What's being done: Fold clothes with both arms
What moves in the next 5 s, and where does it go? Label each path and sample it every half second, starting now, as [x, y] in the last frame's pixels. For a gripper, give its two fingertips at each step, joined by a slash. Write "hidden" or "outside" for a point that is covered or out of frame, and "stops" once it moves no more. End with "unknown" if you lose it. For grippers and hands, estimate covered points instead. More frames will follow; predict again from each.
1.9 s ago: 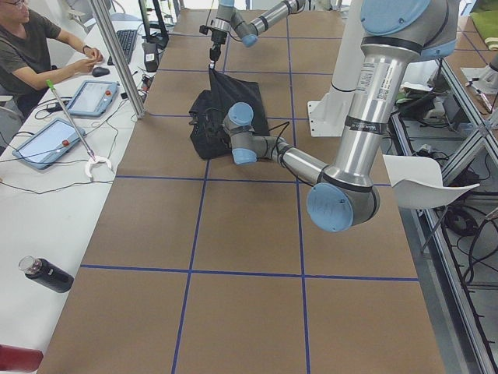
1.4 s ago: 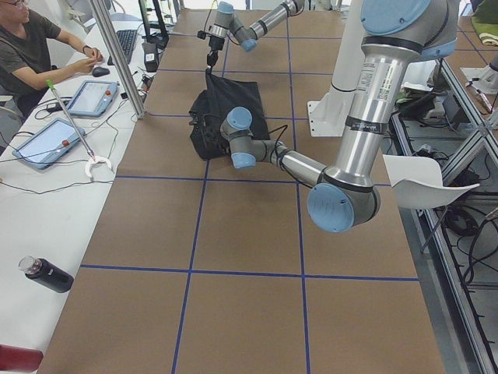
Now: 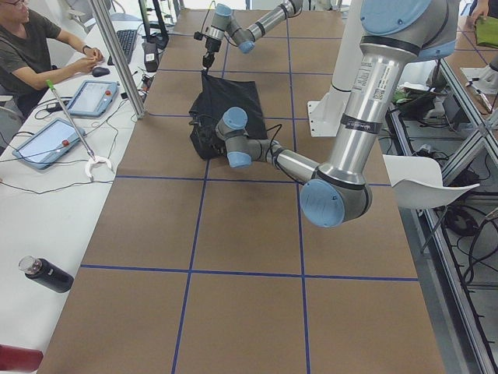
black shirt: [227, 119] [228, 121] [229, 122] [229, 122] [229, 122] [229, 122] [229, 122] [229, 122] [229, 122] [232, 120] [254, 117]
robot's left gripper: [214, 145]/[214, 144] [214, 147]/[211, 139] [212, 149]/[207, 130] [212, 145]/[207, 125] stops
robot's right gripper: [206, 74]/[207, 74] [206, 74]/[207, 74] [209, 73]/[214, 72] [230, 72]/[234, 71] [244, 80]/[249, 78] [250, 82]/[254, 80] [252, 83]/[256, 81] [254, 85]/[257, 83] [256, 84]/[257, 83] [260, 79]/[260, 79] [295, 77]/[295, 77]

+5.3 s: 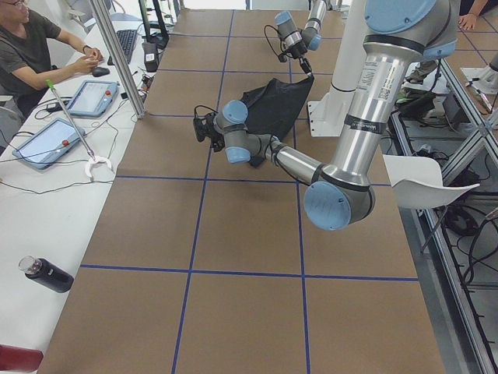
robot's left gripper: [212, 146]/[208, 126] [214, 146]/[209, 126] [227, 153]/[222, 134] [251, 160]/[245, 141] [259, 163]/[252, 145] [260, 166]/[254, 149] [259, 165]/[253, 150] [259, 165]/[253, 150] [259, 166]/[253, 151] [258, 162]/[255, 154] [256, 157]/[256, 156]
robot's right gripper: [312, 79]/[312, 79] [315, 77]/[316, 77] [289, 67]/[293, 68] [267, 59]/[273, 61] [264, 58]/[270, 61] stops

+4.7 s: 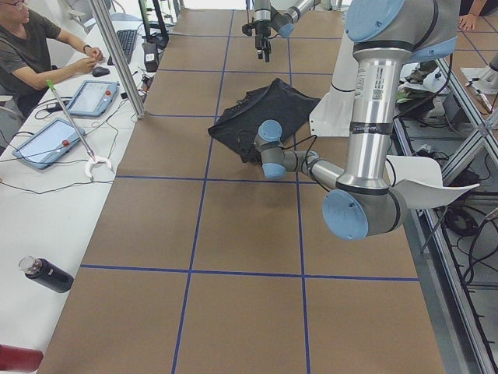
black shirt: [265, 119] [260, 118] [255, 117] [248, 118] [241, 118] [234, 119] stops
robot's left gripper: [256, 158]/[256, 156] [254, 157]/[253, 157] [231, 149]/[231, 148] [206, 142]/[205, 141] [187, 130]/[186, 130] [180, 123]/[180, 122] [178, 122]/[178, 122] [172, 130]/[169, 118] [171, 135]/[167, 115] [182, 138]/[179, 118] [188, 145]/[184, 125]
robot's right gripper: [262, 58]/[269, 61] [262, 58]/[268, 61] [260, 57]/[267, 60] [258, 56]/[265, 59] [256, 54]/[263, 57] [254, 53]/[261, 56] [254, 52]/[261, 56] [253, 53]/[260, 56] [253, 54]/[258, 57] [249, 65]/[252, 65] [256, 84]/[256, 78]

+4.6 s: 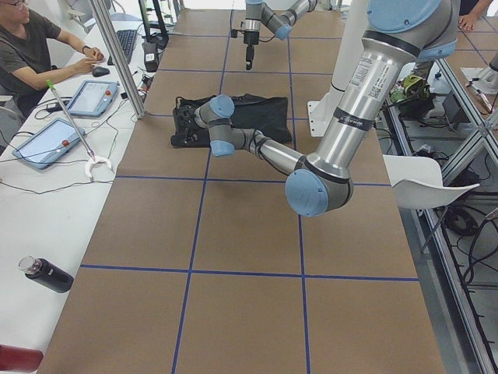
robot's left gripper: [184, 139]/[180, 119] [189, 146]/[185, 126] [191, 148]/[188, 128] [192, 148]/[188, 128] [193, 148]/[189, 128] [194, 148]/[190, 128] stops
robot's right gripper: [250, 69]/[252, 67] [257, 87]/[257, 80] [266, 96]/[262, 86] [269, 101]/[265, 90] [270, 102]/[266, 91] [270, 102]/[266, 91] [269, 102]/[266, 90] [266, 99]/[263, 87] [264, 96]/[261, 84] [261, 93]/[258, 81] [256, 94]/[253, 82]

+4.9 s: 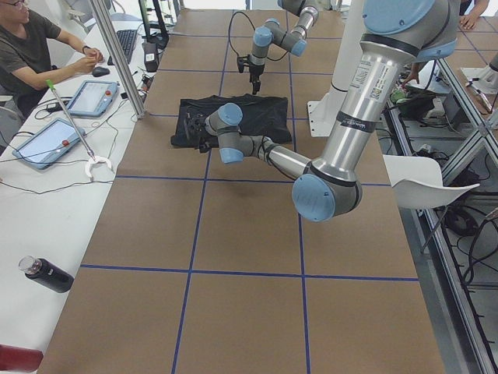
robot's right gripper: [256, 93]/[254, 81] [256, 101]/[252, 89] [258, 103]/[254, 91] [257, 102]/[254, 90] [252, 96]/[249, 84] [249, 93]/[246, 81] [248, 94]/[245, 82] [256, 101]/[252, 89] [257, 102]/[253, 90] [253, 99]/[249, 87] [251, 99]/[248, 87]

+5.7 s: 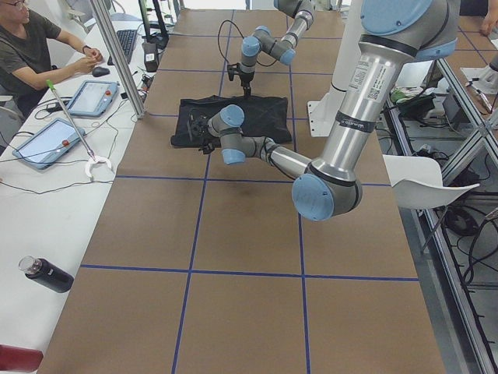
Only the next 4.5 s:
robot's right gripper: [248, 98]/[245, 86] [246, 99]/[243, 87] [242, 100]/[239, 88] [239, 99]/[237, 87] [237, 97]/[234, 85] [229, 97]/[226, 85] [216, 100]/[214, 88] [212, 100]/[211, 88] [210, 96]/[208, 84] [209, 93]/[208, 82]

